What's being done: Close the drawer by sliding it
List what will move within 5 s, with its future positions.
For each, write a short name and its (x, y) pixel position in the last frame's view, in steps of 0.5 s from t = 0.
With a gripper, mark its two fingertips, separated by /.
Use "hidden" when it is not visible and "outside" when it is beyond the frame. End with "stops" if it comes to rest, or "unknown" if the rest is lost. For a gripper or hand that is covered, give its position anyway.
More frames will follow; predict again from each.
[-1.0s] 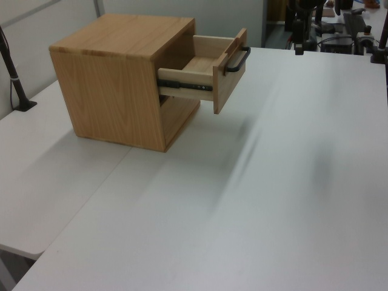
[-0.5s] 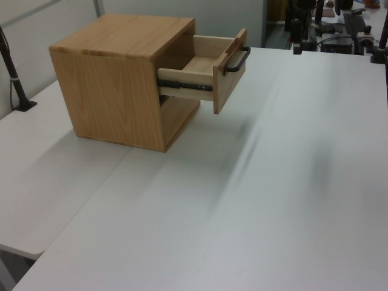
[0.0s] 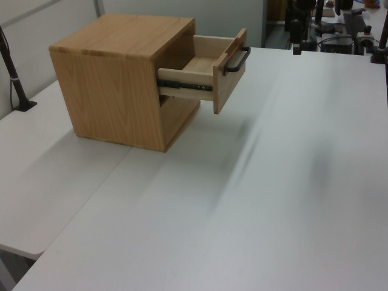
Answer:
wooden drawer with black handle: (209, 70) (209, 70) (209, 70) (209, 70) (209, 70) (205, 69) (193, 67) (181, 64) (175, 62) stops
gripper: (304, 40)/(297, 54) (295, 44)/(288, 56) (293, 50)/(289, 57) (284, 60)/(284, 61) (260, 75)/(259, 76) (241, 77)/(241, 77) (220, 71)/(219, 72) (196, 66)/(195, 67) (186, 64)/(186, 65) (187, 64)/(186, 64) (217, 74)/(216, 74)

